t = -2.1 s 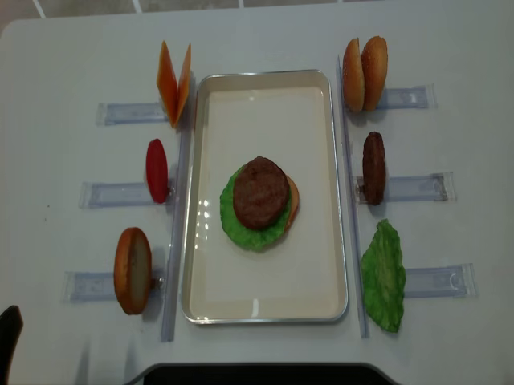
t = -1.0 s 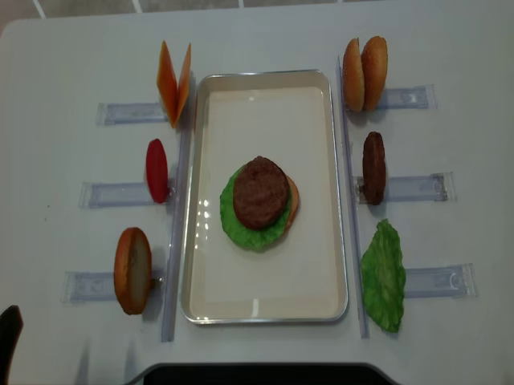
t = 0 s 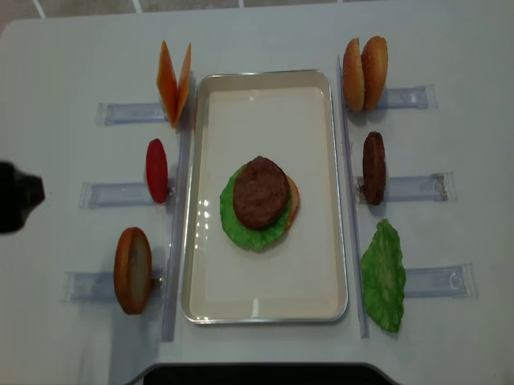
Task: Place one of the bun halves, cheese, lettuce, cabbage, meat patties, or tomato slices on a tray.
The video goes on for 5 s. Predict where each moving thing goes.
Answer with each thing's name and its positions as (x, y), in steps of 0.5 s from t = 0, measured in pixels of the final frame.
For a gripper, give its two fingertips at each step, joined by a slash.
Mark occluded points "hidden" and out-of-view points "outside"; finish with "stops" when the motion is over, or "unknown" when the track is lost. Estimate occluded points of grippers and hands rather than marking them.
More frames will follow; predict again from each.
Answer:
orange cheese slice: (183, 85) (183, 85) (183, 85) (183, 85) (183, 85) (185, 84) (192, 78) (199, 72) (205, 116) (214, 154) (264, 149)
black robot gripper: (0, 202)/(42, 192) (56, 76)/(97, 68) (104, 17)/(137, 10) (151, 28)/(185, 21) (168, 55)/(201, 49) (176, 78)/(205, 75) (184, 69)/(203, 66) (193, 60)/(201, 58) (201, 109)/(205, 107) (210, 150)/(214, 146) (259, 144)/(261, 138)

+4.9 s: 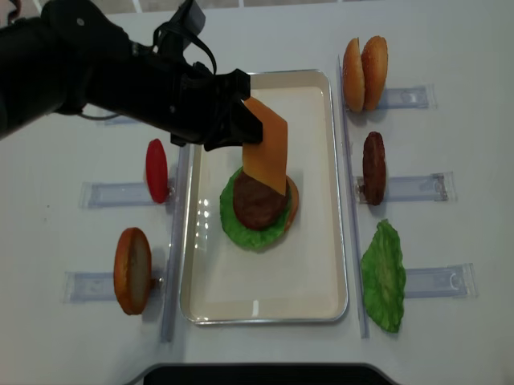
orange cheese slice: (265, 146) (259, 164) (256, 175) (253, 184) (250, 193) stops
black robot gripper: (259, 141)/(262, 135) (254, 161)/(257, 155) (243, 170)/(252, 161) (230, 174)/(247, 161) (217, 178)/(242, 162) (201, 161)/(230, 147) (158, 107)/(196, 94) (114, 73)/(154, 63) (54, 72)/(96, 71) (0, 117)/(34, 116) (0, 241)/(6, 234)

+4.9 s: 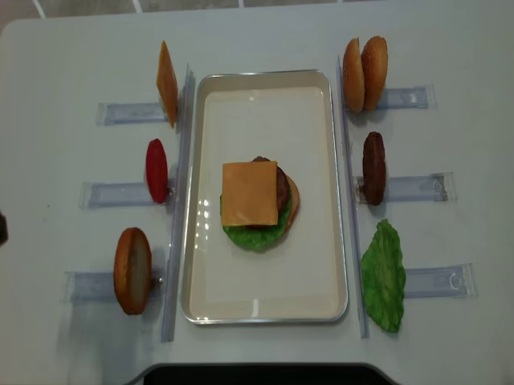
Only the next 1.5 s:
black robot gripper: (0, 241)/(6, 234) outside (0, 307)/(6, 304) (0, 309)/(14, 306)

